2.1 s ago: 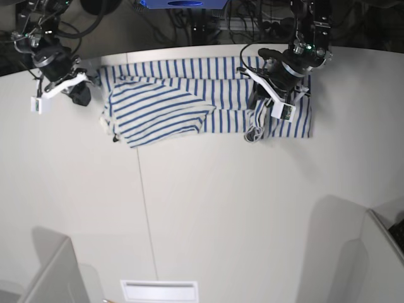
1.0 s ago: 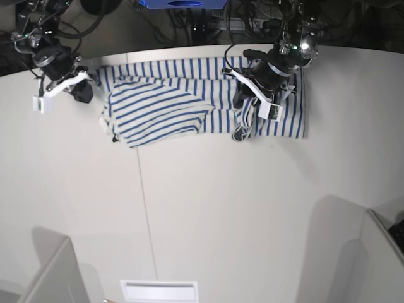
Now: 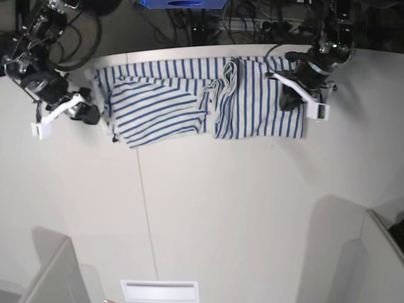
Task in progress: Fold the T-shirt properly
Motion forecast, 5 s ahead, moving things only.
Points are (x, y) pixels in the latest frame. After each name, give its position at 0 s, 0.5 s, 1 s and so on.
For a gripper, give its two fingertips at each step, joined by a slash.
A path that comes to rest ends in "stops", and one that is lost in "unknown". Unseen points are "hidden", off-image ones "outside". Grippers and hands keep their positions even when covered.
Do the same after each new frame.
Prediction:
blue and white striped T-shirt: (201, 99) (201, 99) (201, 99) (194, 106) (188, 112) (202, 108) (213, 104) (220, 102) (221, 99) (222, 97) (222, 96)
robot's left gripper: (283, 109)/(283, 109) (366, 99)/(366, 99) (365, 93)/(364, 93) (321, 93)/(321, 93) (268, 116)/(268, 116) (264, 119)/(264, 119) (259, 107)/(259, 107) (265, 106)/(265, 106) (314, 97)/(313, 97) (343, 97)/(342, 97) (339, 92)/(339, 92)
robot's right gripper: (93, 127)/(82, 122) (93, 120)/(81, 110) (131, 108)/(118, 102) (126, 108)/(125, 107) (109, 149)/(107, 148) (159, 131)/(157, 131) (210, 122)/(207, 121) (226, 111)/(223, 111) (248, 105)/(224, 104) (280, 89)/(256, 94) (263, 104)/(251, 108)

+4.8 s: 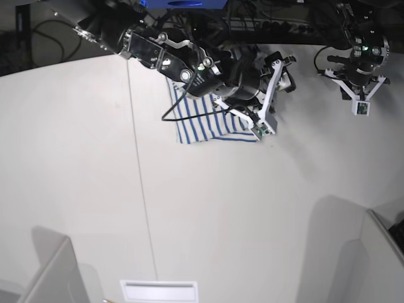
blue and white striped T-shirt: (222, 96) (222, 95) (222, 95) (222, 95) (221, 95) (193, 97) (176, 102) (174, 110) (170, 114) (165, 115) (165, 115)
robot's left gripper: (344, 98)/(344, 98) (316, 86)/(315, 86) (303, 104)/(278, 95) (277, 99)/(256, 99) (261, 100)/(258, 99) (223, 118)/(219, 114) (195, 140)/(193, 135) (182, 146)/(182, 141) (172, 145)/(173, 140) (164, 151)/(164, 146) (158, 190)/(159, 156)
robot's right gripper: (292, 92)/(268, 103) (225, 109)/(225, 109) (176, 108)/(175, 108) (176, 102)/(176, 102) (150, 99)/(150, 99) (102, 88)/(102, 87) (90, 77)/(90, 77) (87, 70)/(87, 70) (88, 69)/(88, 69) (87, 77)/(87, 77) (98, 84)/(98, 84)

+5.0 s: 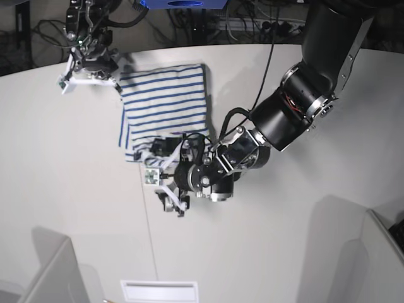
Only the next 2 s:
robot's left gripper: (158, 190)/(159, 156) (215, 202)/(212, 195) (268, 116)/(268, 116) (286, 25)/(286, 25) outside
robot's right gripper: (98, 84)/(98, 84) (77, 101)/(77, 101) (88, 107)/(88, 107) (108, 14)/(108, 14) outside

